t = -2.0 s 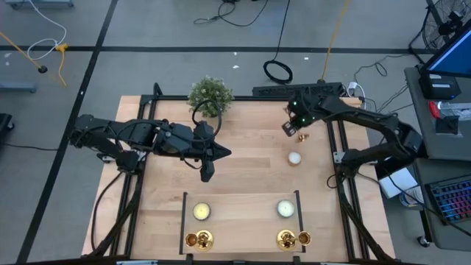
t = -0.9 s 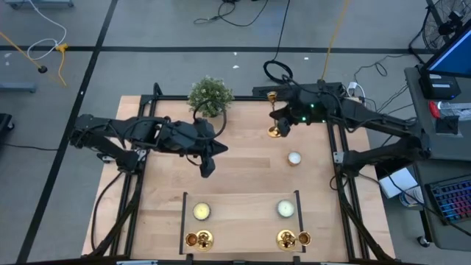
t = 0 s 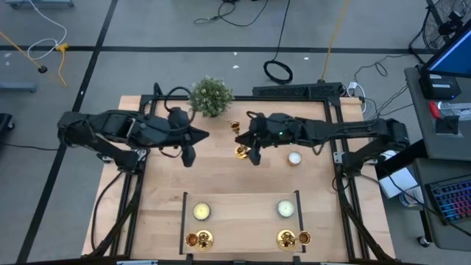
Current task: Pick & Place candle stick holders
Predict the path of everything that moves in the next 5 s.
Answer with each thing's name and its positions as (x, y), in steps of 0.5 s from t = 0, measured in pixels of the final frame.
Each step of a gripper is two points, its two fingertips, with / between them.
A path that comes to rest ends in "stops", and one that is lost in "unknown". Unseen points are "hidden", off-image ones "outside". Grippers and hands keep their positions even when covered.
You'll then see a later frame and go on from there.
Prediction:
gold candlestick holder: (239, 141) (234, 153) (237, 174) (250, 192) (252, 211) (252, 228) (250, 231) (249, 232) (247, 235) stops
robot's left gripper: (210, 134)/(210, 134) (208, 140)/(208, 140) (208, 152)/(208, 152) (206, 160)/(206, 160) (205, 161)/(205, 162) (206, 164)/(206, 164) stops
robot's right gripper: (236, 140)/(236, 140) (227, 153)/(227, 152) (232, 177)/(232, 176) (251, 197)/(251, 197) (258, 217)/(257, 217) (252, 233)/(251, 233) (251, 235)/(250, 235) (249, 236)/(249, 236) (249, 241)/(248, 241) stops

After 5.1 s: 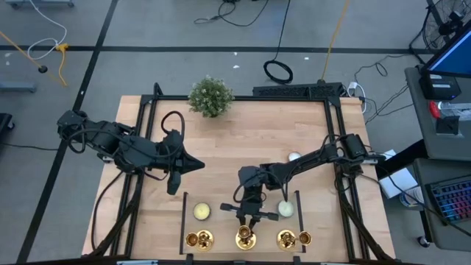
robot's right gripper: (245, 242)/(245, 242) (243, 241)/(241, 241) (244, 242)/(241, 241) (244, 241)/(240, 240) (243, 241)/(239, 240) (243, 244)/(236, 241) (244, 244)/(233, 239) (249, 247)/(238, 243) (245, 241)/(235, 236) (247, 228)/(239, 221) (240, 212)/(237, 208)

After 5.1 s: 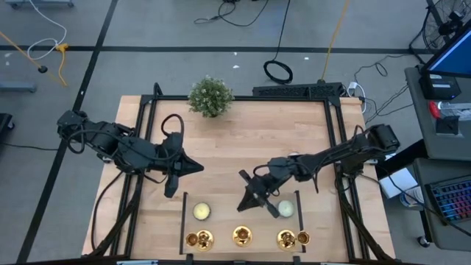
robot's left gripper: (204, 168)/(204, 168) (200, 169)/(200, 170) (197, 163)/(197, 164) (195, 160)/(195, 160) (185, 169)/(185, 169) (158, 233)/(158, 233) outside outside (158, 228)/(158, 228) (171, 168)/(171, 168) (171, 153)/(171, 153)
robot's right gripper: (239, 211)/(238, 210) (239, 214)/(239, 214) (235, 205)/(235, 205) (235, 204)/(235, 204) (233, 200)/(233, 200) (234, 202)/(234, 202) (242, 205)/(242, 205) (246, 205)/(246, 205) (239, 196)/(239, 196) (228, 175)/(228, 175) (213, 151)/(213, 151)

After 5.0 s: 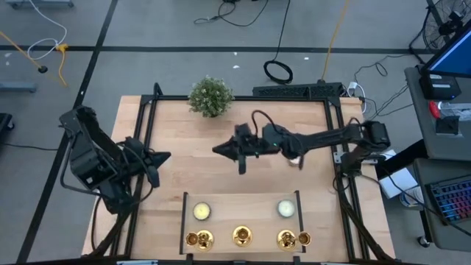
robot's right gripper: (213, 151)/(213, 151) (221, 197)/(221, 197) (240, 215)/(240, 215) (230, 213)/(230, 213) (235, 229)/(235, 229) (237, 232)/(237, 232) (238, 235)/(238, 235) (240, 238)/(240, 238) stops

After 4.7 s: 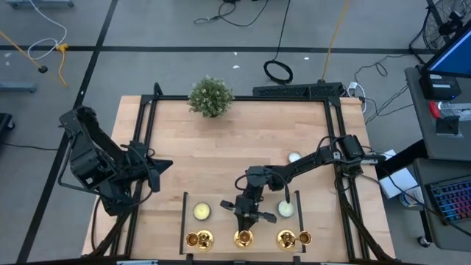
robot's right gripper: (241, 239)/(241, 239) (241, 239)/(241, 239) (241, 240)/(241, 240) (241, 241)/(241, 241) (241, 241)/(241, 241) (239, 240)/(239, 240) (232, 229)/(232, 229) (234, 228)/(234, 228) (246, 226)/(246, 226) (249, 226)/(249, 226) (249, 230)/(249, 230)

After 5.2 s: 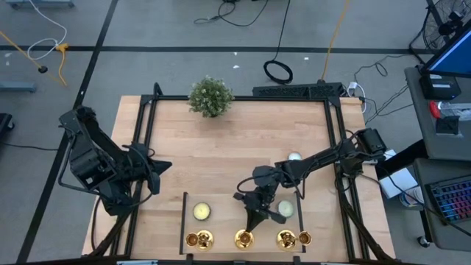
robot's left gripper: (172, 163)/(172, 163) (172, 164)/(172, 164) (172, 164)/(172, 164) (172, 164)/(172, 164) (172, 164)/(172, 164) (172, 166)/(172, 166) (173, 164)/(173, 164) (173, 159)/(173, 159) (175, 140)/(175, 140) (181, 133)/(181, 133) (187, 138)/(187, 138)
robot's right gripper: (248, 232)/(248, 232) (247, 235)/(247, 235) (247, 236)/(247, 236) (248, 238)/(248, 238) (247, 240)/(247, 240) (242, 234)/(242, 234) (236, 205)/(236, 205) (242, 168)/(242, 168) (272, 142)/(272, 142) (299, 135)/(299, 135) (309, 155)/(309, 155)

